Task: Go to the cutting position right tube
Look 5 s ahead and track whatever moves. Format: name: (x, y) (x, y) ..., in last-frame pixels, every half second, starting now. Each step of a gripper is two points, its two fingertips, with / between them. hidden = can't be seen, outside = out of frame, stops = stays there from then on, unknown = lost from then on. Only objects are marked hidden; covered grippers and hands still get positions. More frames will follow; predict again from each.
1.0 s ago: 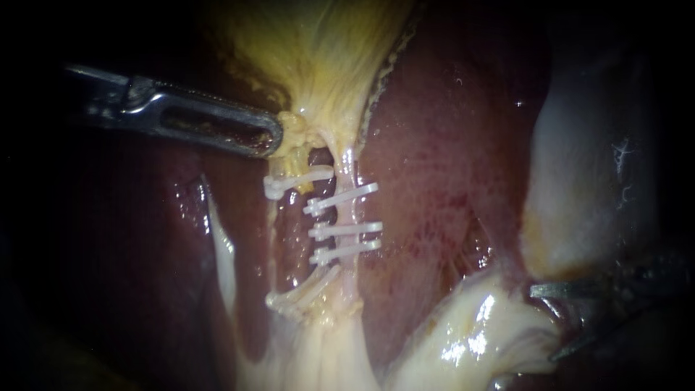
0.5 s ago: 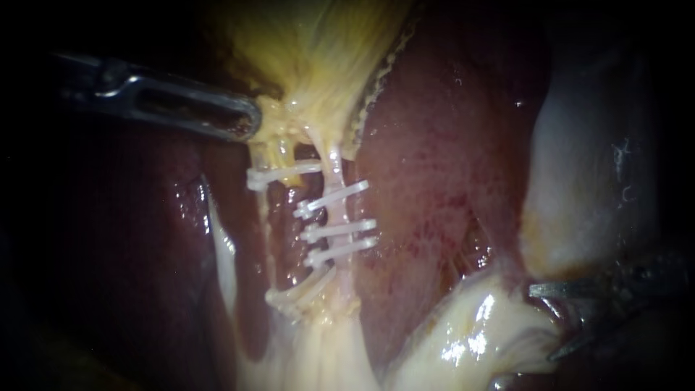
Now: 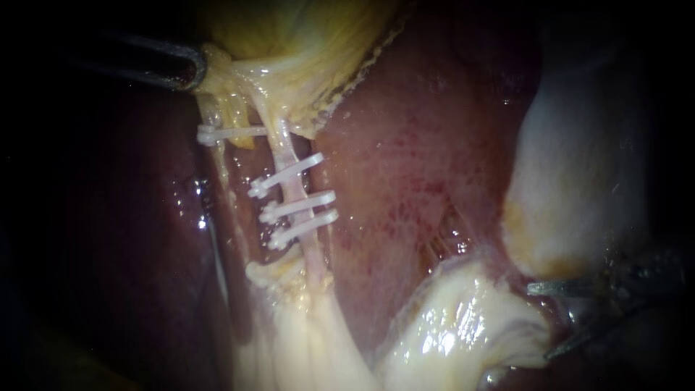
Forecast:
pink tube with white clips: (298, 202) (299, 204) (302, 207) (304, 209) (305, 210) (306, 211) (306, 211) (305, 211) (300, 213) (293, 217) (286, 221)
thin yellowish tube with white clips: (230, 195) (231, 198) (234, 200) (236, 202) (237, 203) (237, 203) (237, 203) (237, 203) (237, 204) (238, 208) (240, 211)
left gripper: (206, 64)/(203, 76) (208, 70)/(205, 81) (212, 74)/(209, 85) (214, 78)/(211, 88) (216, 80)/(213, 90) (216, 80)/(213, 91) (217, 81)/(214, 91) stops
right gripper: (527, 288)/(544, 357) (501, 265)/(510, 333) (439, 214)/(449, 278) (377, 176)/(381, 227) (348, 174)/(351, 216) (320, 183)/(319, 218) (294, 187)/(292, 215) (260, 197)/(268, 227) (236, 200)/(257, 237) (221, 203)/(246, 248) (206, 207)/(235, 259)

